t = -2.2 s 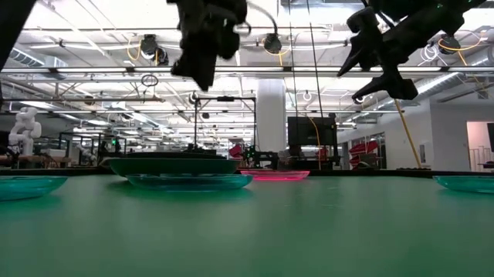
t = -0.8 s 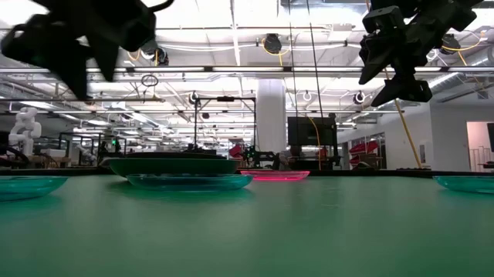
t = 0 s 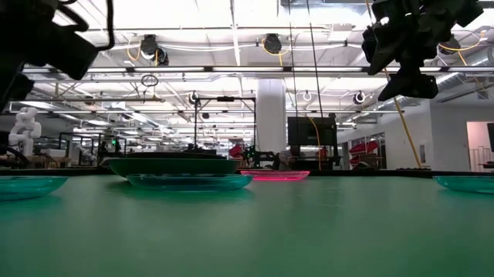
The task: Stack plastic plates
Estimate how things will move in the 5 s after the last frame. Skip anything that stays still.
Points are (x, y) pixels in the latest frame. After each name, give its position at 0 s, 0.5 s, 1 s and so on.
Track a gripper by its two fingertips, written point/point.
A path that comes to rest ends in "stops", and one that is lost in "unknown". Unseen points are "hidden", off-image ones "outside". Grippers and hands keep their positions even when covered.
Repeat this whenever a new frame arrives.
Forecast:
translucent teal plate: (8, 188) (8, 188) (11, 186) (17, 184) (33, 179) (66, 182) (64, 187) (63, 193) (65, 194) (81, 178) (125, 169)
robot's left gripper: outside outside outside outside outside (92, 81)/(93, 78) (76, 105)/(78, 100) (60, 128)/(73, 117) (25, 195)/(34, 194) (54, 194)/(55, 194) (113, 133)/(113, 132)
robot's right gripper: (370, 73)/(380, 96) (365, 75)/(374, 96) (364, 74)/(373, 96) (364, 74)/(373, 96) (364, 74)/(373, 96) (363, 76)/(372, 96) (366, 74)/(374, 95) (367, 72)/(375, 94) (369, 67)/(378, 91) (362, 61)/(372, 86) (353, 53)/(365, 79)

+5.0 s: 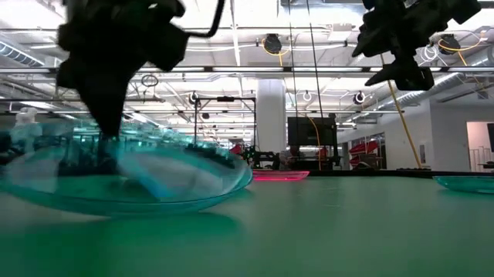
translucent teal plate: (125, 169) (196, 84) (215, 44) (225, 29) (211, 51) (188, 93) (183, 130) (180, 143) (179, 145) hidden hidden
robot's left gripper: (113, 133)/(113, 132) (177, 65)/(177, 65) (204, 25)/(204, 25) (201, 27)/(202, 27) (192, 42)/(192, 42) (171, 88)/(171, 88) (171, 123)/(171, 123) (168, 133)/(169, 133) (166, 134)/(170, 132) (169, 120)/(175, 116) (167, 104)/(172, 99)
robot's right gripper: (353, 53)/(365, 79) (330, 16)/(339, 45) outside/(333, 6) outside/(329, 0) (334, 8)/(337, 31) (334, 16)/(339, 37) (329, 26)/(338, 44) (326, 30)/(336, 47) (325, 30)/(335, 47) (326, 43)/(338, 60) (318, 93)/(336, 106)

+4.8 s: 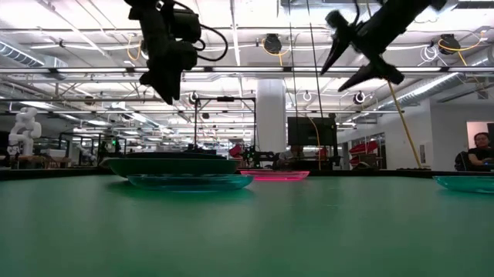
translucent pink plate: (275, 175) (275, 175) (275, 175) (275, 175) (276, 174) (277, 171) (270, 165) (266, 131) (259, 109) (251, 92) (243, 75)
robot's left gripper: (171, 105)/(177, 100) (167, 101)/(174, 95) (159, 78)/(164, 72) (136, 60)/(143, 54) (136, 62)/(143, 56) (136, 62)/(142, 57) (136, 62)/(142, 58) (137, 62)/(142, 58) (137, 64)/(143, 59) (113, 122)/(117, 119) (100, 144)/(106, 142)
robot's right gripper: (322, 76)/(338, 91) (319, 113)/(337, 126) (323, 134)/(340, 146) (311, 148)/(327, 160) (303, 166)/(317, 176) (310, 175)/(312, 177) (302, 162)/(303, 162) (297, 130)/(297, 130) (291, 106)/(291, 106) (285, 90)/(285, 90) (272, 85)/(272, 85)

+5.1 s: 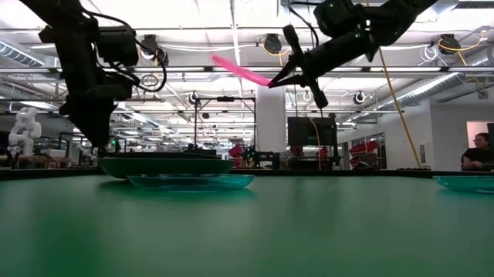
translucent pink plate: (242, 72) (242, 72) (243, 79) (239, 92) (238, 92) (238, 91) (242, 87) (241, 87) (228, 92) (193, 109) (178, 144)
dark green plate: (166, 168) (164, 153) (184, 169) stops
black dish: (170, 162) (170, 162) (174, 162) (177, 162) (177, 162) (178, 163) (186, 164) stops
robot's left gripper: (98, 147)/(105, 146) (93, 169)/(103, 169) (112, 159)/(122, 157) (127, 143)/(137, 140) (143, 164)/(152, 163) (163, 163)/(172, 161) (179, 170)/(183, 169) (182, 154)/(186, 153) (146, 126)/(151, 124) (147, 98)/(152, 96) (148, 94)/(153, 91)
robot's right gripper: (272, 86)/(272, 86) (272, 88)/(272, 88) (275, 93)/(275, 93) (270, 107)/(270, 107) (269, 106)/(269, 106) (270, 107)/(270, 107) (271, 107)/(271, 107) (271, 108)/(271, 108) (267, 108)/(267, 108) (220, 120)/(220, 120) (222, 149)/(223, 149)

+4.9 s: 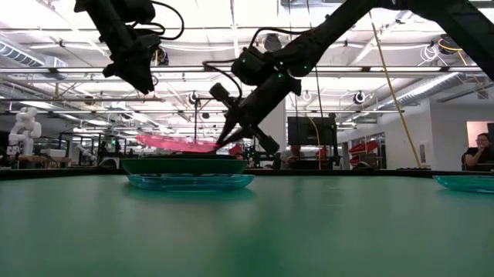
robot's left gripper: (148, 94)/(153, 91) (149, 94)/(154, 91) (149, 94)/(154, 90) (154, 90)/(159, 86) (158, 84)/(161, 79) (158, 79)/(161, 73) (155, 69)/(158, 62) (142, 54)/(147, 44) (130, 48)/(136, 36) (120, 41)/(127, 27) (128, 45)/(134, 34)
robot's right gripper: (222, 148)/(222, 148) (227, 152)/(228, 153) (227, 151)/(232, 155) (217, 131)/(226, 141) (255, 96)/(264, 105) (277, 86)/(285, 96) (276, 106)/(284, 119) (266, 125)/(278, 139) (250, 148)/(267, 167) (249, 164)/(264, 180) (253, 172)/(258, 176)

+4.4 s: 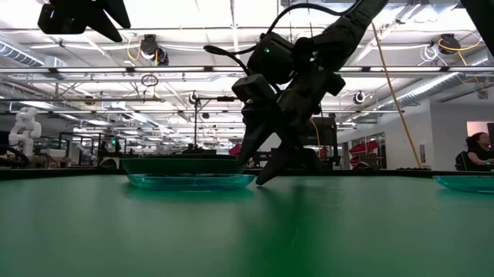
translucent teal plate: (191, 182) (192, 181) (194, 180) (194, 133) (193, 55) (197, 50) (202, 62) (200, 79) (193, 115) hidden hidden
robot's left gripper: (120, 41)/(127, 28) (128, 44)/(134, 33) (130, 46)/(136, 35) (120, 55)/(125, 47) (122, 54)/(126, 46) (128, 26)/(132, 19) (118, 20)/(121, 13) (117, 21)/(120, 14) (117, 24)/(120, 19) stops
robot's right gripper: (248, 163)/(264, 181) (253, 170)/(259, 177) (255, 175)/(256, 175) (251, 135)/(251, 135) (249, 79)/(249, 80) (245, 71)/(245, 71) (241, 72)/(241, 72) (238, 84)/(238, 84) (235, 124)/(235, 124) (226, 145)/(227, 146) (226, 143)/(232, 150)

